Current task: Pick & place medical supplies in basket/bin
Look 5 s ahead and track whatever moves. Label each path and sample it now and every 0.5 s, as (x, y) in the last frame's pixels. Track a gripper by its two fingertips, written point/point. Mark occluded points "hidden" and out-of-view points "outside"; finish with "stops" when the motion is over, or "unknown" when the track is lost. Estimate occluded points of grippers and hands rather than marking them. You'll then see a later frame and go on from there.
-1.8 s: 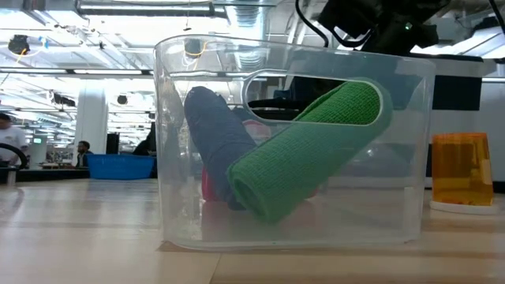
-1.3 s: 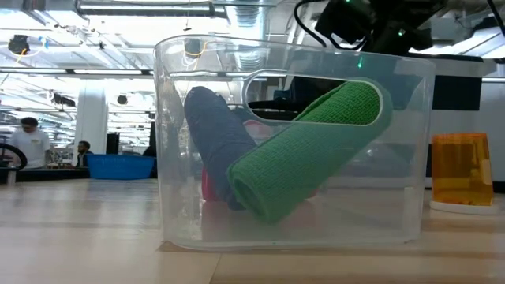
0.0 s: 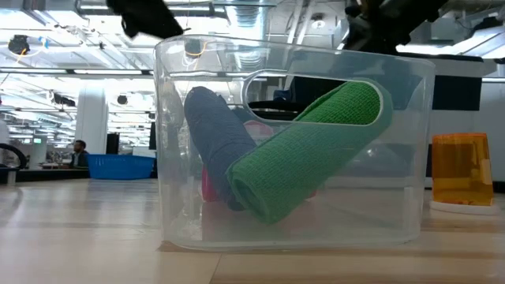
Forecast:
robot's left gripper: (183, 44)/(184, 38) (215, 119)/(215, 119) (225, 145)/(225, 145) (230, 141)/(230, 141) (231, 140)/(231, 140) (221, 106)/(221, 106) outside outside outside outside outside
robot's right gripper: (331, 80)/(331, 80) (336, 78)/(336, 78) (339, 81)/(339, 81) (342, 86)/(342, 86) (341, 86)/(341, 86) (340, 84)/(340, 84) (349, 76)/(349, 76) (354, 72)/(354, 72) stops

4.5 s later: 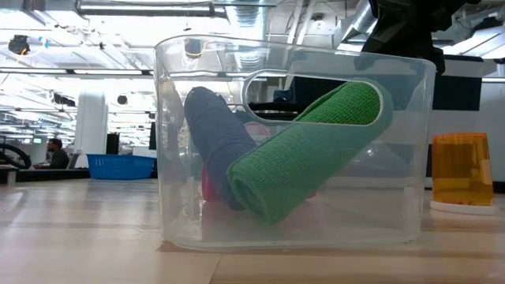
amber pill bottle with white cap: hidden hidden hidden (136, 103) (145, 115) (139, 130) (133, 145) (128, 157) stops
robot's left gripper: outside outside outside (162, 95)/(175, 92) (138, 109)/(152, 110) (125, 131)/(139, 133) (124, 141)/(140, 141) (147, 114)/(168, 112) (201, 20)/outside (211, 14)/outside (212, 13)/outside
robot's right gripper: (356, 72)/(356, 72) (356, 72)/(356, 72) (357, 72)/(357, 72) (361, 67)/(361, 67) (366, 57)/(366, 57) (368, 60)/(368, 60) (368, 60)/(368, 60) (367, 60)/(367, 60) (383, 45)/(386, 52) (465, 60)/(458, 83) (461, 103)/(442, 127)

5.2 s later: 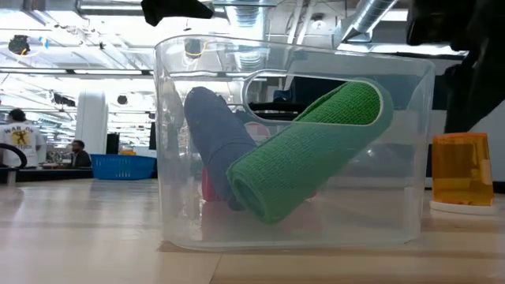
amber pill bottle with white cap: (462, 174) (460, 174) (455, 174) (450, 174) (445, 173) (420, 131) (395, 89) (350, 34) (306, 16) (295, 13) (290, 10)
robot's left gripper: (212, 13)/outside (212, 13)/outside (212, 13)/outside (212, 13)/outside (211, 15)/outside (212, 13)/outside (211, 14)/outside outside outside outside outside
robot's right gripper: (463, 126)/(444, 144) (450, 155)/(434, 161) (469, 158)/(452, 161) (464, 183)/(450, 180) (438, 176)/(427, 175) (437, 177)/(427, 175) (434, 152)/(425, 156) (342, 35)/(339, 48) (300, 12)/(299, 25) (292, 4)/(293, 19) (287, 1)/(288, 16)

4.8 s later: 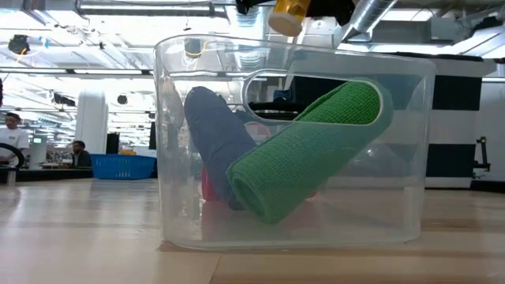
amber pill bottle with white cap: (290, 11) (289, 9) (286, 11) (268, 15) (181, 50) (152, 92) (125, 132) (133, 147) (135, 156) hidden hidden
robot's left gripper: outside outside outside outside (182, 48)/(192, 46) (116, 100)/(131, 100) (119, 121)/(133, 119) (123, 137)/(137, 136) (121, 136)/(139, 132) (170, 90)/(188, 84) (195, 21)/(204, 6)
robot's right gripper: (289, 5)/(290, 19) (286, 0)/(287, 15) outside/(288, 14) (292, 9)/(294, 28) (327, 45)/(330, 63) (336, 53)/(343, 69) (335, 57)/(344, 74) (334, 57)/(345, 75) (338, 60)/(348, 78) (349, 67)/(360, 84) outside

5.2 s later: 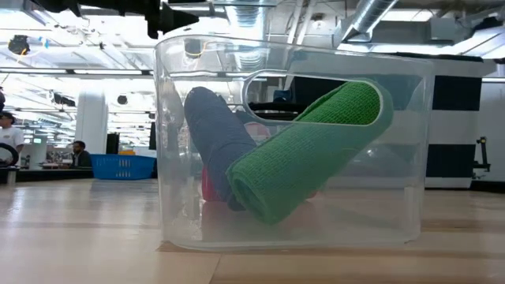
amber pill bottle with white cap: hidden hidden hidden hidden hidden hidden hidden (411, 79) (355, 42) (336, 16) (323, 14)
robot's left gripper: (198, 16)/outside (203, 13)/outside (202, 13)/outside (201, 12)/outside (201, 12)/outside (201, 12)/outside (203, 13)/outside (242, 14)/outside (307, 11)/outside (307, 14)/outside (306, 18)/outside
robot's right gripper: outside outside outside outside outside outside outside (387, 80)/(387, 93) (345, 34)/(343, 57) (326, 11)/(324, 33) (313, 12)/(312, 32)

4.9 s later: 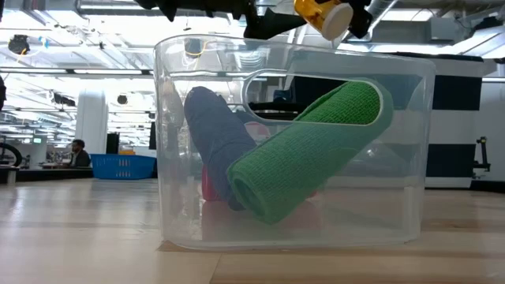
amber pill bottle with white cap: (324, 14) (319, 13) (319, 13) (319, 13) (303, 35) (256, 64) (168, 99) (110, 121) (105, 130) (114, 142) (122, 149)
robot's left gripper: (306, 17)/outside (305, 20)/outside (306, 17)/outside (306, 12)/outside (302, 26)/(303, 4) (251, 57)/(253, 41) (155, 81)/(164, 77) (100, 115)/(115, 114) (100, 113)/(115, 113) (112, 131)/(126, 132) (116, 141)/(130, 142)
robot's right gripper: (314, 11)/(313, 32) (310, 11)/(310, 31) (310, 11)/(310, 31) (310, 10)/(309, 30) (317, 7)/(315, 33) (336, 14)/(333, 41) (345, 27)/(348, 49) (351, 32)/(356, 53) (360, 27)/(364, 46) (362, 25)/(367, 44) (367, 28)/(373, 47)

